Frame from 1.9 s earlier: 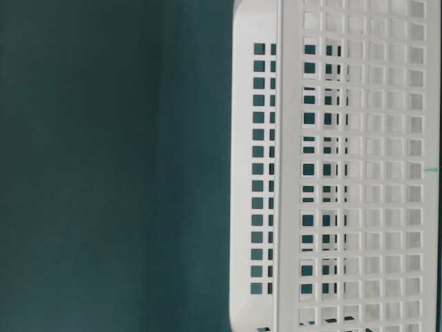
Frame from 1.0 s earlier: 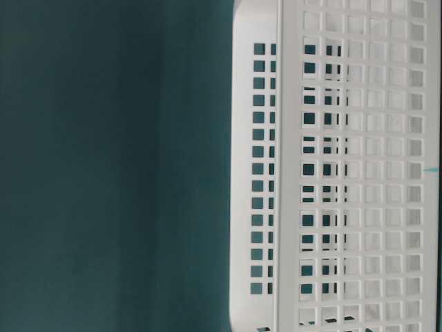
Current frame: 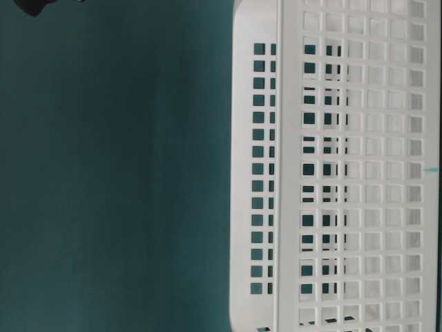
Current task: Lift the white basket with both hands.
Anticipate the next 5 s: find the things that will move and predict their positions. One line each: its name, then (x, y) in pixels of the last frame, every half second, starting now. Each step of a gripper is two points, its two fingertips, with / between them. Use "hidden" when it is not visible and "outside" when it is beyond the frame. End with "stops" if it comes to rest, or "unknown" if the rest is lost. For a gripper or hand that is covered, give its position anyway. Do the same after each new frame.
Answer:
white plastic basket: (338, 168) (338, 168) (338, 168) (338, 168) (338, 168) (326, 168) (293, 168) (260, 167) (159, 161) (40, 153) (7, 141)
left gripper: outside outside outside (285, 308)/(282, 307) (312, 301)/(304, 322) (317, 301)/(306, 331) (289, 313)/(277, 331) (261, 325)/(247, 331) outside outside outside
right gripper: outside outside (230, 4)/(226, 4) (308, 24)/(305, 22) (328, 22)/(324, 19) (327, 18)/(322, 14) (294, 13)/(287, 8) (262, 7)/(252, 1) outside outside outside

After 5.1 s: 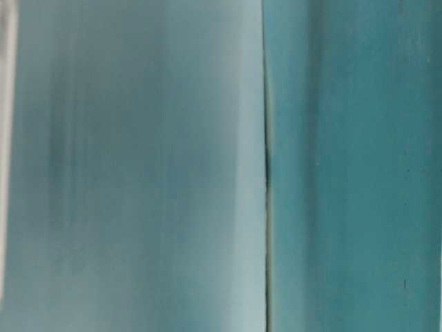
white plastic basket: (5, 138) hidden hidden hidden hidden (141, 163) (227, 167) (290, 170) (319, 171) (328, 170) (333, 169)
left gripper: outside outside outside outside outside (140, 321)/(129, 331) (220, 323)/(209, 331) (284, 325)/(274, 331) (317, 325)/(306, 331) (328, 324)/(315, 331) (327, 307)/(318, 314)
right gripper: outside outside outside outside outside (139, 1)/(128, 0) (224, 2)/(213, 0) (301, 2)/(290, 0) (334, 2)/(323, 0) (340, 1)/(329, 0) (341, 17)/(332, 15)

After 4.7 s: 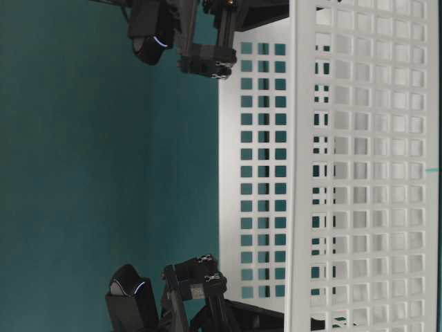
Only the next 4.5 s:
left gripper: (330, 324)/(318, 331) (325, 297)/(318, 304) (321, 270)/(318, 277) (258, 296)/(255, 301) (196, 322)/(192, 326) outside outside outside outside outside
right gripper: (341, 1)/(330, 0) (340, 26)/(333, 24) (340, 52)/(336, 49) (278, 34)/(275, 30) (216, 15)/(212, 11) (76, 25)/(122, 8) outside outside outside outside

